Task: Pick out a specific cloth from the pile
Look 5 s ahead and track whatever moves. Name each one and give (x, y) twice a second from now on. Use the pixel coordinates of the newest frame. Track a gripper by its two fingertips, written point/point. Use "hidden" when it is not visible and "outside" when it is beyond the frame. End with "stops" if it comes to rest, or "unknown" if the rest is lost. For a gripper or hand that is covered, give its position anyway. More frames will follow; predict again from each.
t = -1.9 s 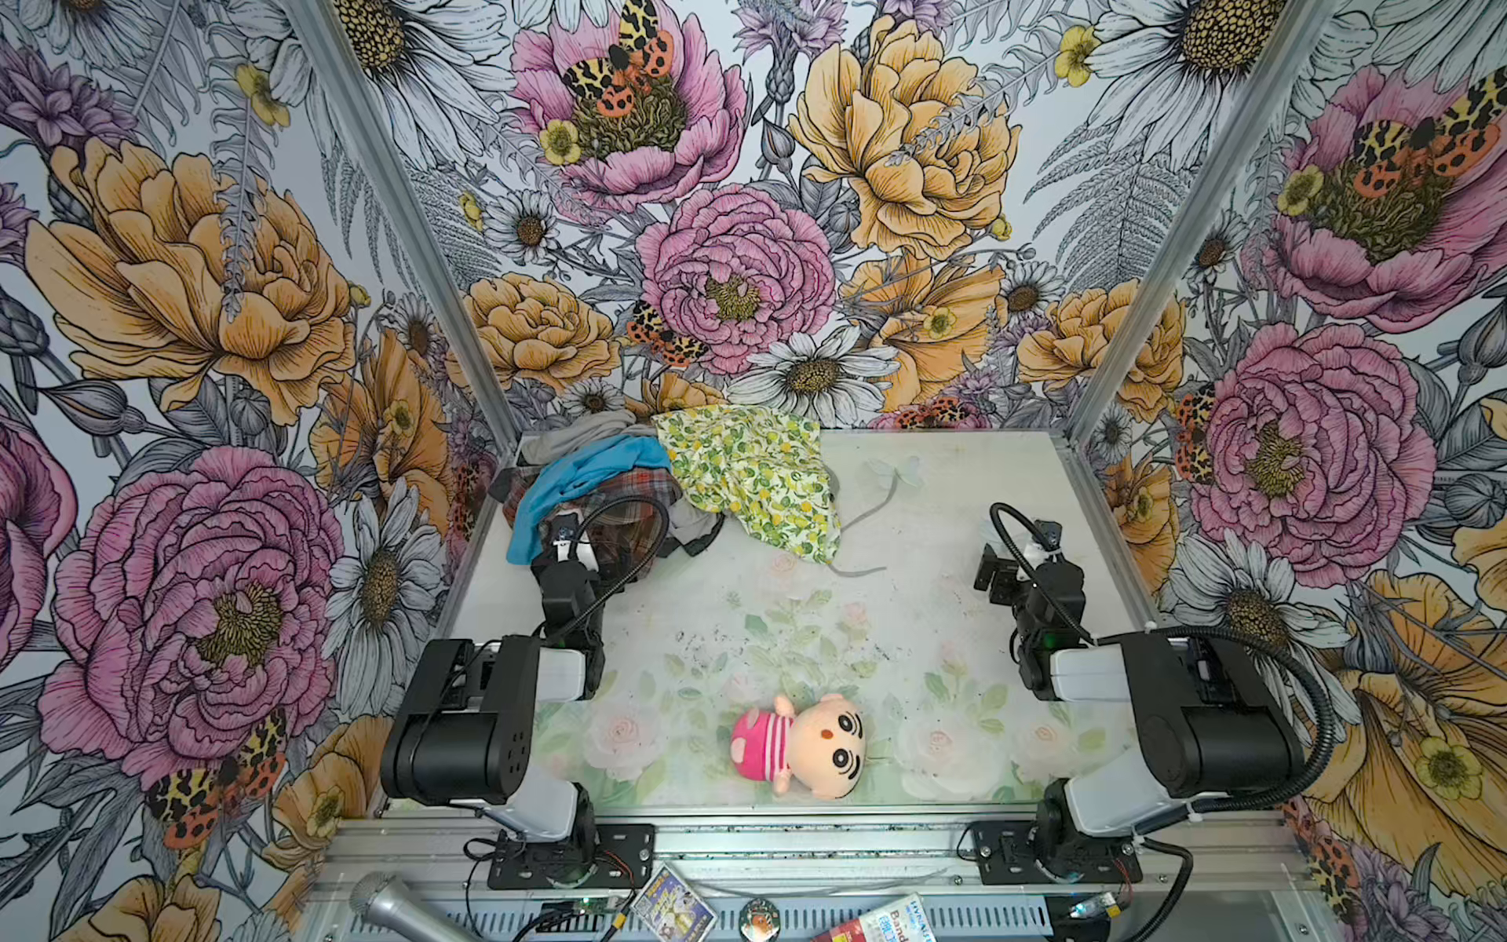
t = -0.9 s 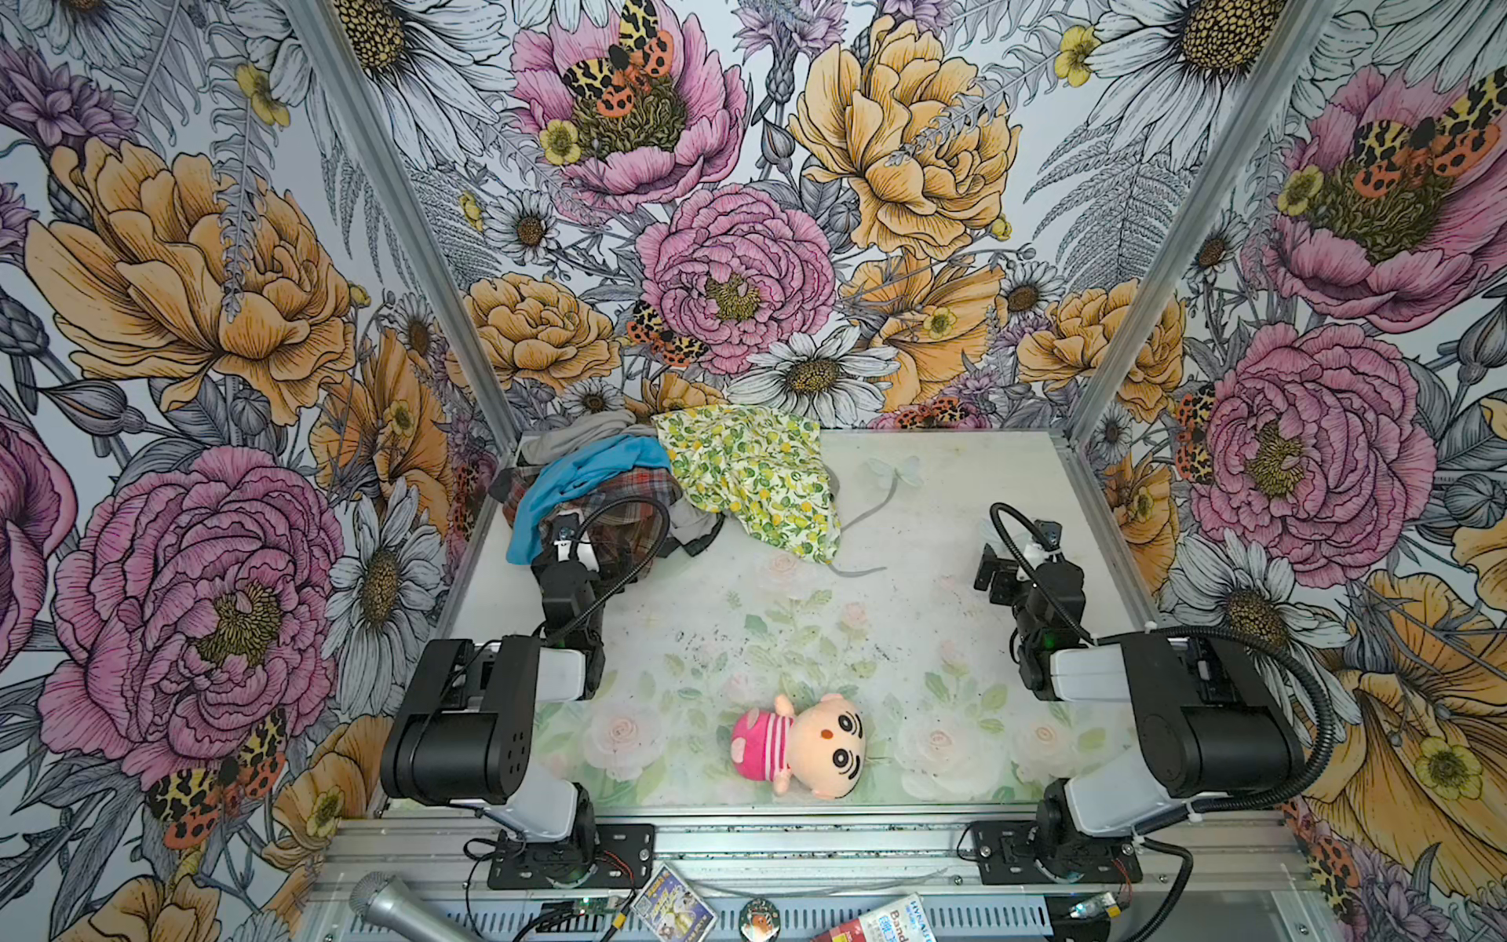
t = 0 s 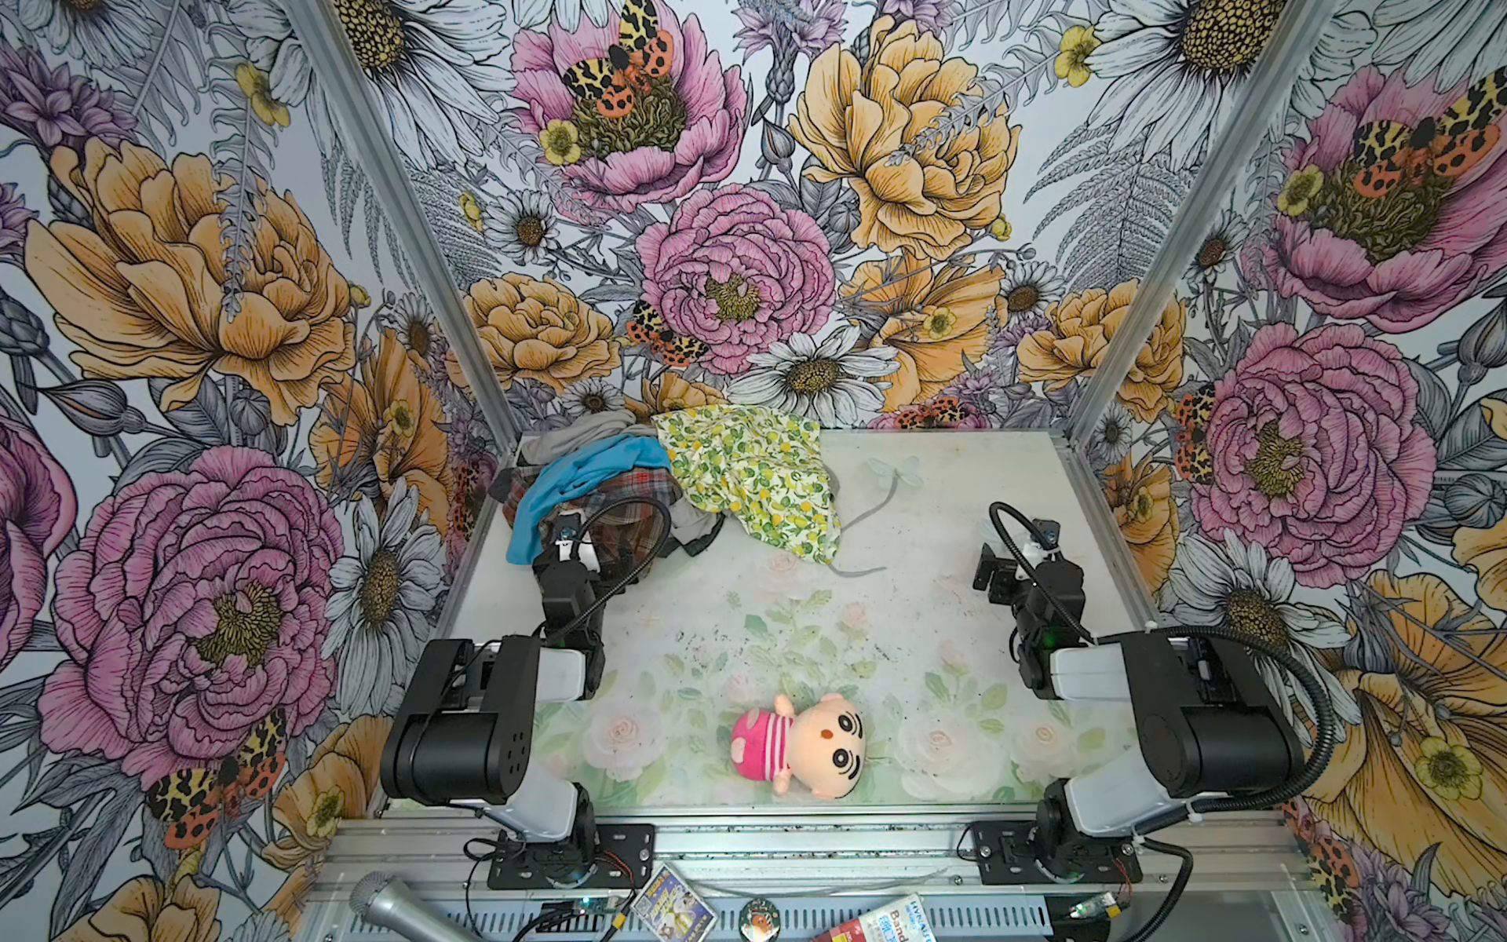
red plaid cloth: (600, 520) (600, 520) (600, 520) (600, 520) (600, 520) (600, 520) (600, 520) (600, 520) (600, 515) (598, 495) (592, 467)
robot's left gripper: (564, 542)/(623, 535) (558, 552)/(618, 544) (532, 561)/(594, 542) (527, 548)/(584, 516) (544, 554)/(590, 509) (552, 549)/(597, 511) (557, 538)/(595, 511) (567, 519)/(593, 501) (584, 484)/(585, 483) (577, 416)/(578, 416) (571, 358)/(572, 357)
robot's right gripper: (986, 547)/(1045, 555) (985, 547)/(1045, 555) (988, 527)/(1051, 534) (969, 460)/(1036, 470) (833, 495)/(886, 481) (793, 533)/(836, 506) (789, 537)/(831, 508) (792, 537)/(834, 508) (795, 537)/(839, 508) (790, 510)/(835, 482) (788, 500)/(833, 473)

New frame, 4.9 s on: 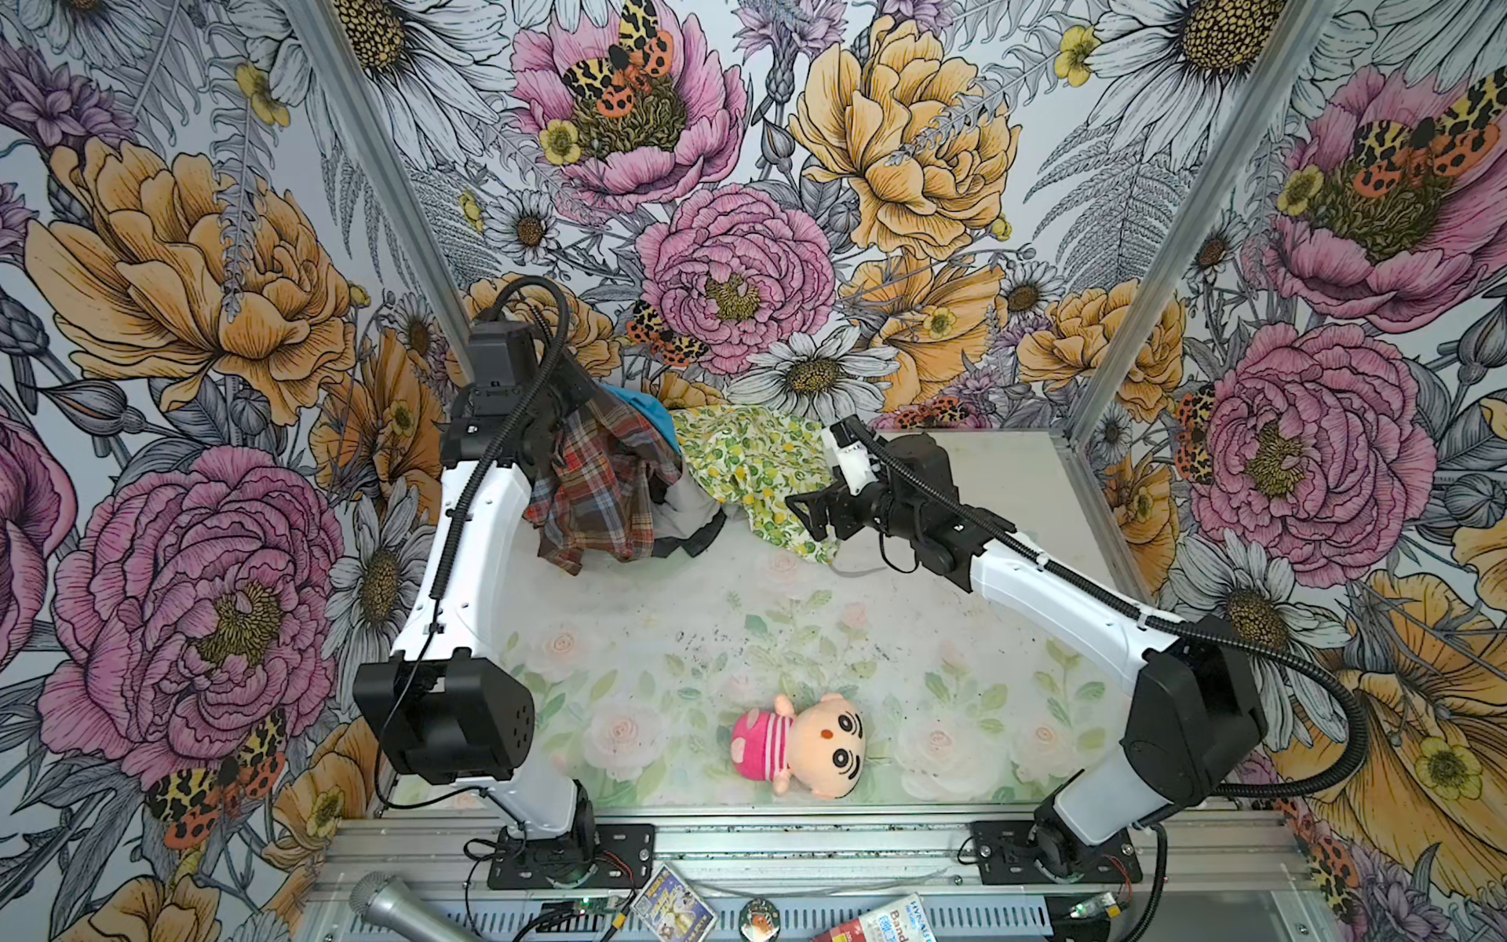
red plaid cloth: (596, 476) (578, 434) (588, 408) (662, 441) (701, 472) (706, 479) (715, 473) (752, 446) (824, 411) (924, 385) (1029, 396)
blue cloth: (589, 447) (555, 502) (538, 536) (545, 533) (529, 532) (522, 532) (520, 532) (519, 530) (518, 524) (521, 514) (533, 504)
robot's left gripper: (575, 372)/(576, 371) (533, 297)/(534, 297) (557, 260)/(558, 259) (672, 305)/(672, 304) (741, 350)/(742, 349) (773, 377)/(774, 377) (758, 390)/(759, 390) (723, 404)/(755, 392) (700, 430)/(753, 419) (694, 453)/(749, 444) (722, 475)/(778, 473)
robot's right gripper: (788, 500)/(833, 473) (789, 494)/(834, 468) (788, 477)/(836, 452) (758, 448)/(801, 423) (738, 449)/(778, 421) (711, 455)/(749, 425) (729, 417)/(732, 416) (772, 380)/(775, 379) (856, 342)/(859, 341) (978, 313)/(982, 313) (1095, 333)/(1099, 334)

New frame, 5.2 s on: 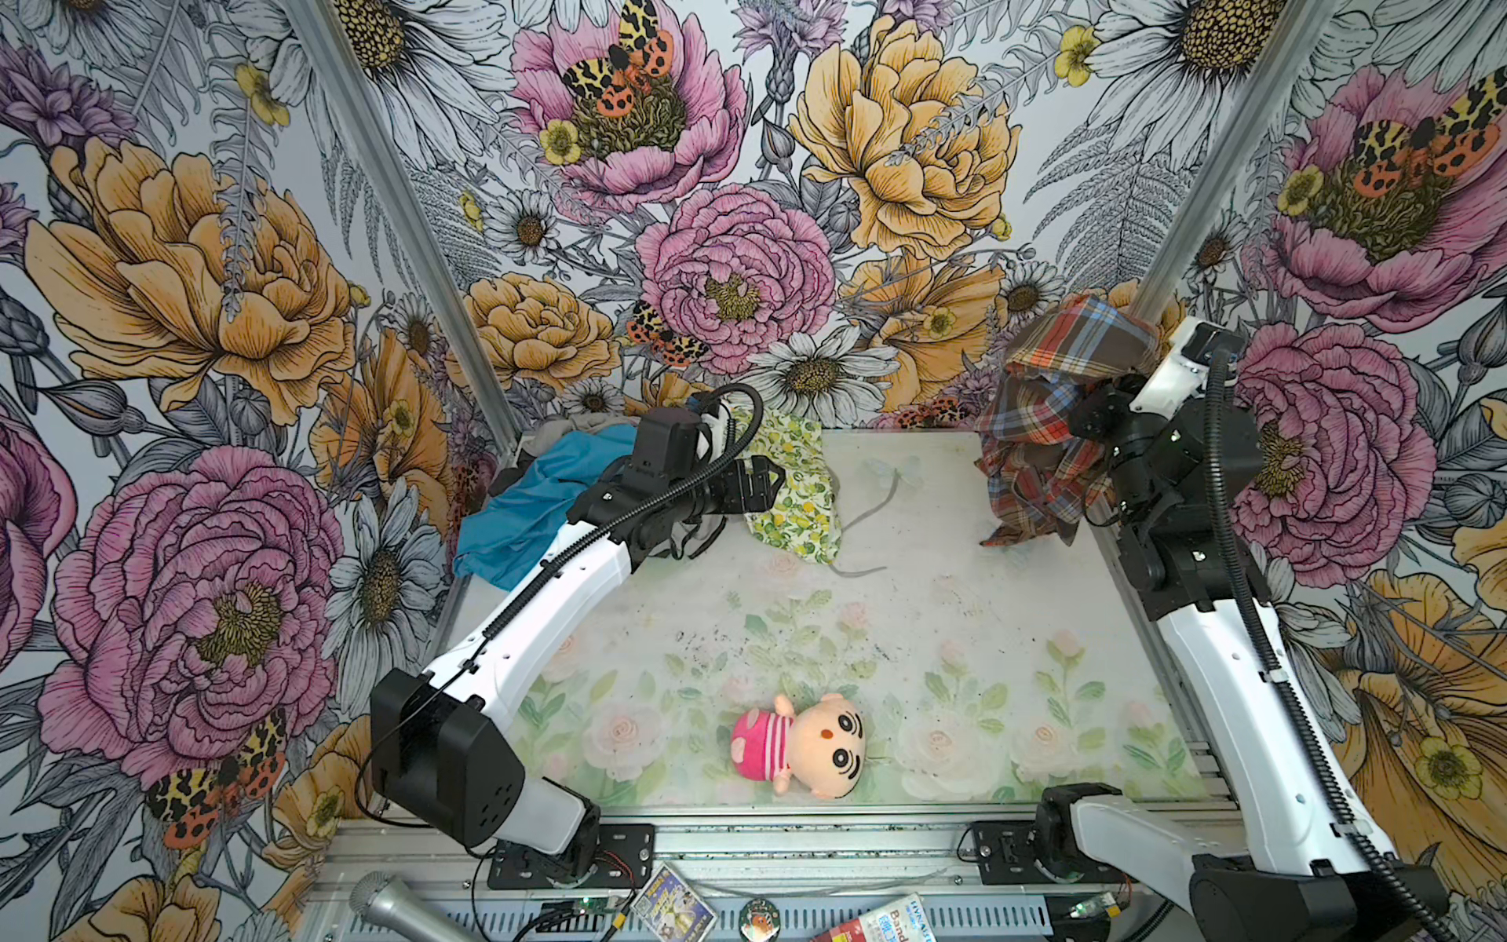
red plaid cloth: (1052, 417) (1022, 473) (1036, 537) (1024, 564) (1016, 565) (1010, 549) stops
robot's left gripper: (729, 478)/(784, 476) (739, 477)/(793, 476) (740, 479)/(793, 477) (740, 479)/(793, 477) (725, 487)/(778, 484) (700, 489)/(755, 483) (676, 487)/(731, 477) (653, 481)/(708, 467) (599, 478)/(657, 460) (547, 563)/(608, 543) (535, 574)/(597, 559)
robot's right gripper: (1111, 357)/(1115, 359) (1069, 421)/(1072, 423) (1078, 498)/(1080, 500) (1039, 550)/(1041, 552) (1014, 551)/(1016, 553) (1005, 530)/(1010, 533) (996, 512)/(1026, 534) (1013, 481)/(1065, 512) (1028, 474)/(1096, 494) (1013, 524)/(1080, 537) (1006, 544)/(1071, 556)

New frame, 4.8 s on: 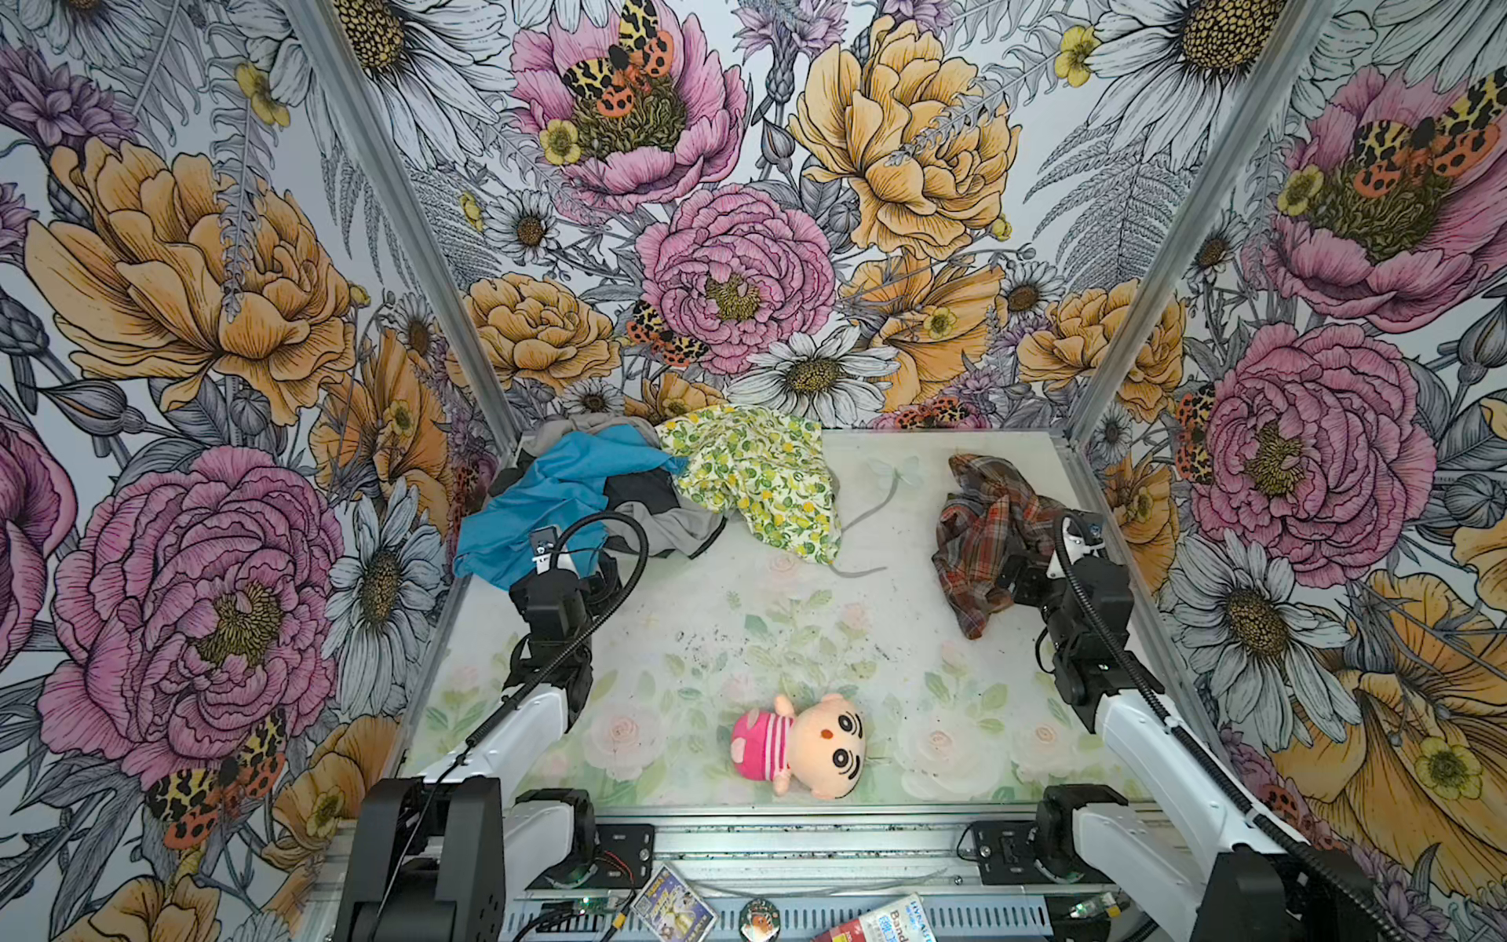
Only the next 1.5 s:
robot's left gripper: (539, 571)/(601, 554) (535, 565)/(595, 549) (557, 547)/(615, 536) (569, 550)/(627, 542)

